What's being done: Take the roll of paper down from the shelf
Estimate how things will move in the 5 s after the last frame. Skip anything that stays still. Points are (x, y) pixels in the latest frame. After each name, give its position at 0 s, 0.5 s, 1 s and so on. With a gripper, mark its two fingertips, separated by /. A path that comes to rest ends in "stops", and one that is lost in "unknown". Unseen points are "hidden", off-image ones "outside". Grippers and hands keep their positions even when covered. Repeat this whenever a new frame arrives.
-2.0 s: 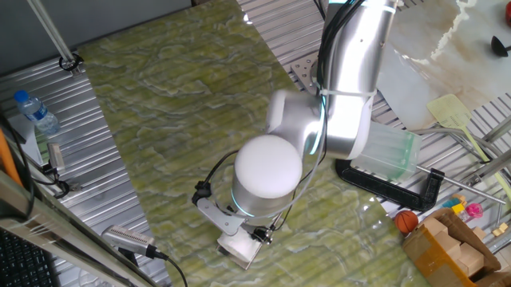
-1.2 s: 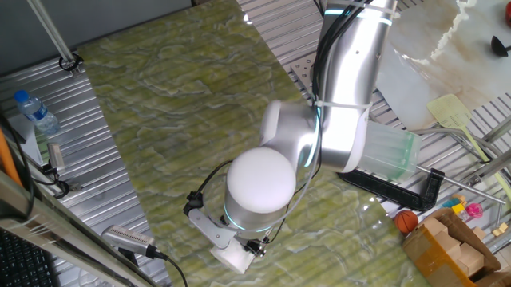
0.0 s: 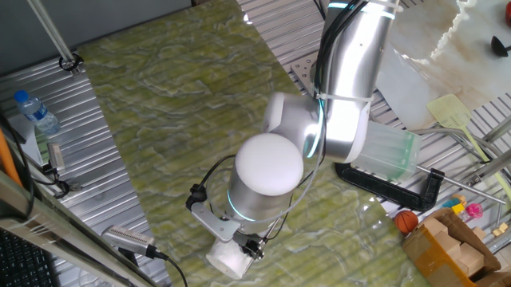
white paper roll: (231, 257) (231, 257) (232, 257) (236, 255) (232, 261) (228, 275) (217, 282) (210, 285) (212, 285) (220, 280) (229, 271)
gripper: (249, 252)/(229, 235) (249, 252)/(229, 235) (249, 253)/(229, 236) (250, 251)/(228, 236) (249, 257)/(228, 242) (243, 266)/(222, 250) (239, 274)/(218, 257) (236, 281)/(216, 263) (237, 280)/(216, 262) (245, 269)/(225, 252) (249, 265)/(228, 248)

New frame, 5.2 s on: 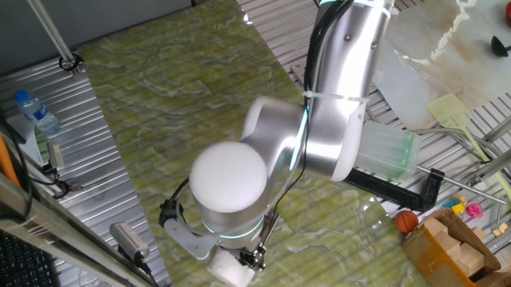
white paper roll: (232, 267) (236, 261) (238, 250) (231, 231) (224, 211) (209, 188) (202, 170) (202, 163) (204, 161) (204, 159) (203, 154)
gripper: (252, 262)/(230, 245) (257, 253)/(235, 236) (261, 247)/(238, 230) (258, 230)/(236, 213) (247, 210)/(225, 194) (230, 186)/(209, 171) (217, 169)/(196, 156) (219, 158)/(199, 145) (219, 159)/(199, 145) (217, 161)/(200, 146) (213, 157)/(202, 139)

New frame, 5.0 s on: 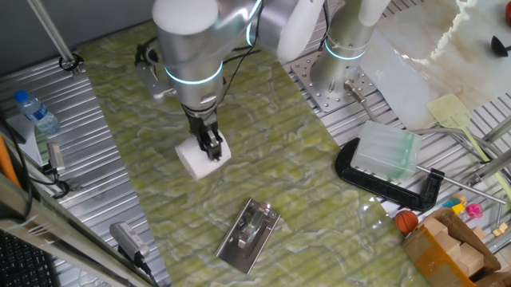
white paper roll: (203, 154) (197, 132) (195, 140) (195, 143) (197, 142) (201, 141) (204, 140) (197, 133) stops
gripper: (213, 157)/(202, 139) (206, 140)/(198, 122) (205, 147)/(194, 130) (206, 148)/(195, 132) (205, 148)/(194, 132) (207, 150)/(193, 129) (207, 148)/(192, 127) (206, 148)/(186, 122) (200, 148)/(181, 125) (200, 151)/(188, 133) (196, 146)/(194, 142)

